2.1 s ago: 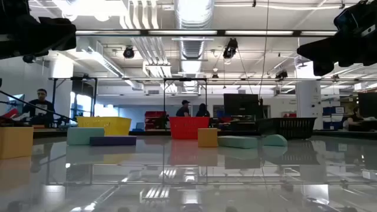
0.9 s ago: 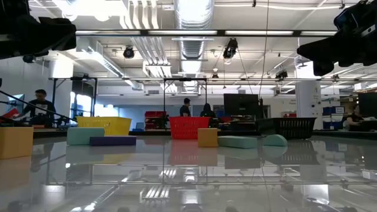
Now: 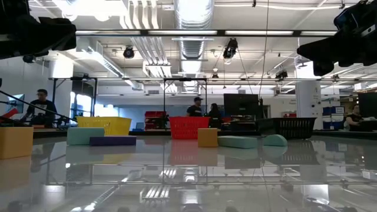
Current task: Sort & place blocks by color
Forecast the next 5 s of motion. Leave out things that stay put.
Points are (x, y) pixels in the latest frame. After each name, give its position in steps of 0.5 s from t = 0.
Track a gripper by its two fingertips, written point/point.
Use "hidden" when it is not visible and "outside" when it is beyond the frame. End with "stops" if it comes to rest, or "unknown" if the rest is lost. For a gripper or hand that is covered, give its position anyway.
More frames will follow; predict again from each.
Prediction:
robot's left gripper: (74, 38)/(74, 38) outside outside outside outside (164, 11)/(164, 11) (169, 65)/(169, 65) (182, 92)/(181, 90) (208, 99)/(210, 97) (209, 124)/(212, 127) (206, 131)/(207, 133)
robot's right gripper: (300, 61)/(299, 61) (297, 60)/(297, 62) (297, 58)/(296, 60) (296, 36)/(295, 37) (303, 4)/(302, 5) outside outside outside outside outside outside

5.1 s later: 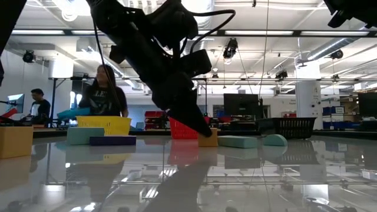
small orange block: (207, 137) (199, 119) (193, 111) (187, 107) hidden hidden hidden hidden hidden hidden hidden
robot's left gripper: (205, 131)/(206, 133) (201, 117)/(201, 118) (190, 77)/(192, 76) (184, 105)/(187, 105) (182, 110)/(188, 112) (190, 70)/(195, 67) (172, 32)/(171, 24) (160, 30)/(159, 23) stops
robot's right gripper: outside outside outside outside outside outside outside (270, 31)/(270, 32) (273, 70)/(273, 71) (286, 98)/(286, 98) (276, 98)/(276, 100)

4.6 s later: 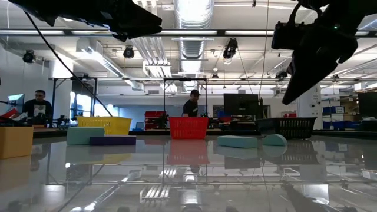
teal half-round block: (274, 141) (274, 141) (274, 141) (271, 120) (267, 100) (274, 104) hidden hidden hidden hidden hidden
robot's left gripper: (160, 29)/(160, 23) (160, 29)/(160, 23) (160, 30)/(160, 23) (160, 30)/(160, 24) (159, 31)/(160, 24) (160, 30)/(160, 24) (160, 30)/(160, 23) (159, 31)/(160, 24) (147, 62)/(148, 52) (123, 102)/(119, 95) (123, 125)/(117, 128)
robot's right gripper: (286, 99)/(286, 99) (272, 102)/(272, 104) (275, 137)/(277, 133) (274, 132)/(275, 131) (264, 92)/(267, 93) (276, 101)/(280, 100) (277, 117)/(283, 116) (272, 108)/(279, 107) (264, 73)/(268, 74) (256, 50)/(258, 51) (252, 46)/(254, 46)

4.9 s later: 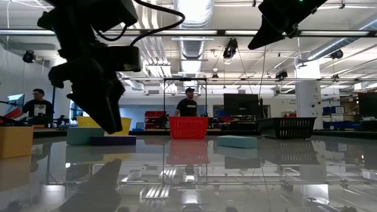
flat purple block: (112, 141) (112, 141) (112, 141) (118, 124) (128, 94) (115, 104) hidden hidden hidden hidden hidden
robot's left gripper: (119, 128)/(113, 130) (120, 131)/(114, 136) (112, 140)/(107, 144) (111, 140)/(109, 142) (127, 90)/(126, 90) (112, 104)/(116, 104) (108, 110)/(116, 112) (126, 86)/(133, 84) (141, 58)/(143, 53) (141, 57)/(142, 56) (136, 63)/(137, 63)
robot's right gripper: (252, 46)/(254, 46) (253, 47)/(254, 47) (253, 47)/(254, 47) (253, 47)/(254, 47) (253, 47)/(254, 47) (253, 48)/(254, 48) (255, 49)/(256, 49) (253, 51)/(254, 52) (243, 74)/(244, 76) (254, 97)/(255, 97) (239, 107)/(248, 110)

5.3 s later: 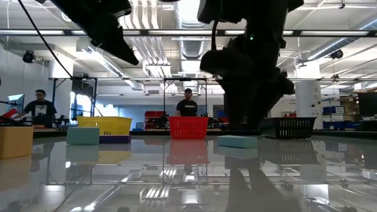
flat teal block: (237, 142) (237, 142) (234, 141) (239, 130) (246, 113) hidden hidden hidden hidden hidden hidden
robot's left gripper: (135, 62)/(136, 62) (135, 63)/(136, 63) (135, 63)/(136, 63) (134, 64)/(135, 64) (135, 64)/(135, 64) (135, 64)/(136, 64) (135, 64)/(136, 64) (136, 72)/(136, 73) (131, 100)/(128, 99) (121, 130)/(116, 131) (123, 130)/(119, 133)
robot's right gripper: (237, 125)/(251, 126) (237, 135)/(245, 134) (231, 140)/(245, 139) (233, 134)/(239, 133) (266, 95)/(270, 93) (282, 110)/(288, 109) (276, 112)/(287, 111) (261, 88)/(271, 89) (250, 64)/(257, 67) (252, 64)/(259, 66) (255, 69)/(261, 71)

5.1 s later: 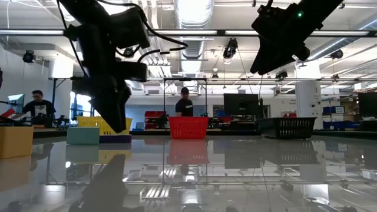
flat purple block: (114, 139) (114, 139) (114, 139) (117, 130) (123, 104) (115, 100) hidden hidden hidden hidden hidden
robot's left gripper: (121, 128)/(117, 130) (120, 133)/(116, 136) (122, 136)/(119, 139) (125, 134)/(124, 135) (134, 98)/(133, 98) (115, 101)/(118, 102) (111, 104)/(115, 105) (112, 96)/(117, 96) (95, 76)/(91, 70) (72, 106)/(66, 105) (77, 126)/(70, 128)

